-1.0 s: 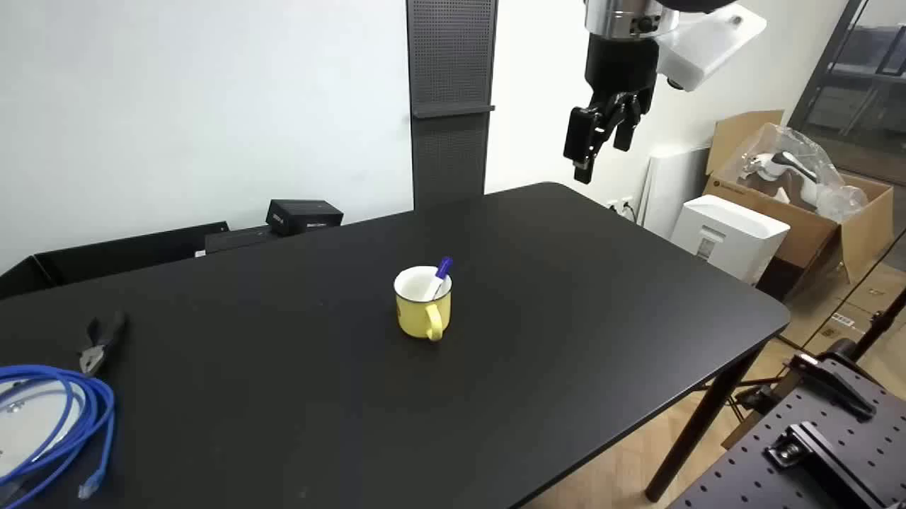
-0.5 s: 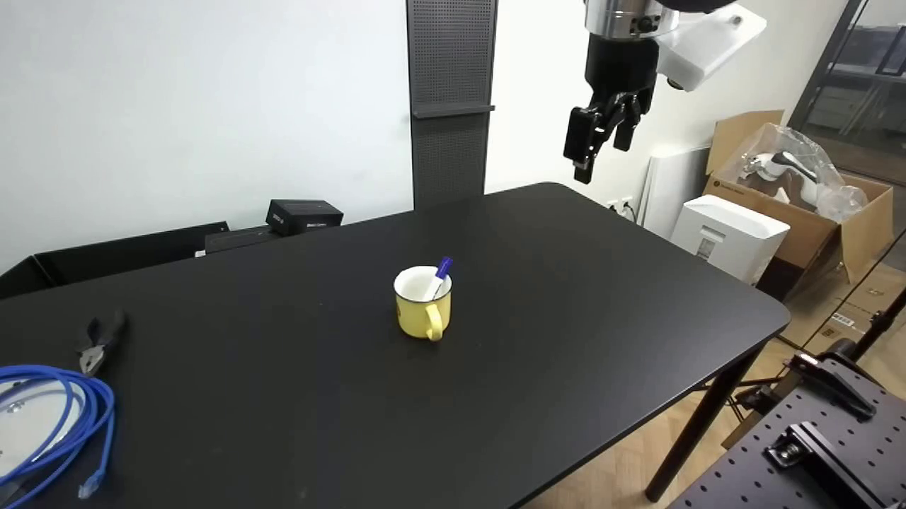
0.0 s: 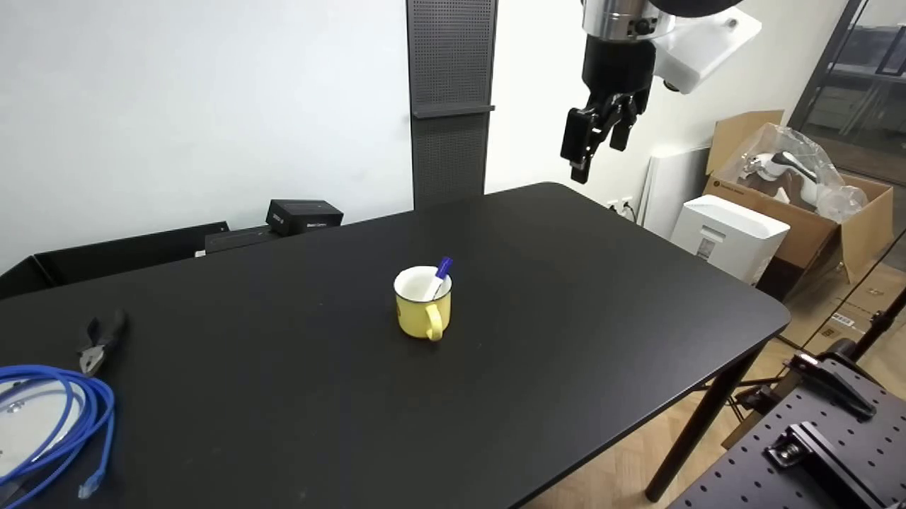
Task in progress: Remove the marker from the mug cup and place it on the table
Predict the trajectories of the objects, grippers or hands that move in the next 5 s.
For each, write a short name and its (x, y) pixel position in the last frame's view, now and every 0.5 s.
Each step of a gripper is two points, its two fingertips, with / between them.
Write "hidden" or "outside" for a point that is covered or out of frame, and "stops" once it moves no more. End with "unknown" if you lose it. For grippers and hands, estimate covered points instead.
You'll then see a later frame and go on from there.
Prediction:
gripper: (615, 148)/(580, 178) (549, 170)/(522, 201) (470, 206)/(450, 237) (453, 223)/(439, 252) (460, 235)/(448, 263) (457, 240)/(448, 269) (462, 241)/(455, 272) (460, 242)/(452, 274) (445, 256)/(437, 286) (444, 260)/(440, 274) (441, 261)/(439, 268)

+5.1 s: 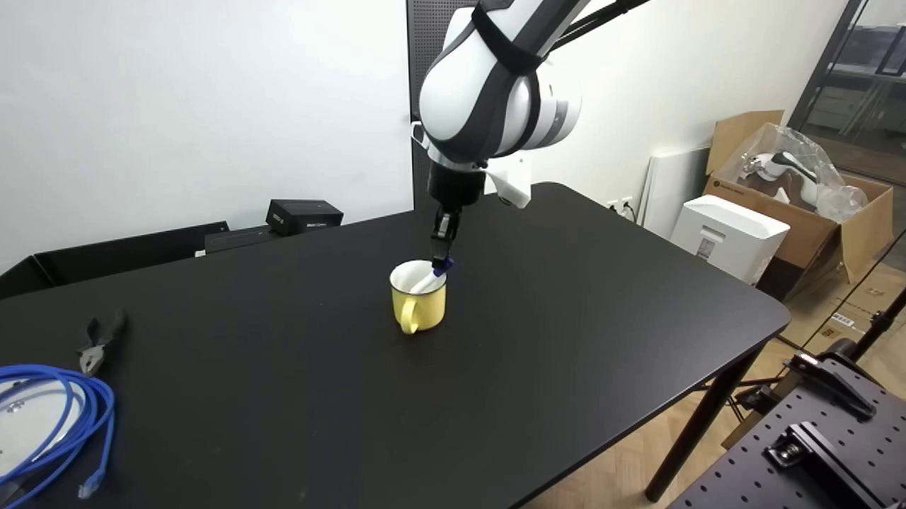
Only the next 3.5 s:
white marker with blue cap: (426, 281) (426, 267) (437, 236) (449, 204) (466, 223) (480, 251) (479, 271) (479, 290)
gripper: (441, 260)/(439, 266) (437, 244)/(435, 250) (445, 210)/(443, 217) (465, 179)/(462, 185) (493, 197)/(490, 204) (494, 234)/(491, 240) (481, 247)/(477, 255) (489, 242)/(478, 265)

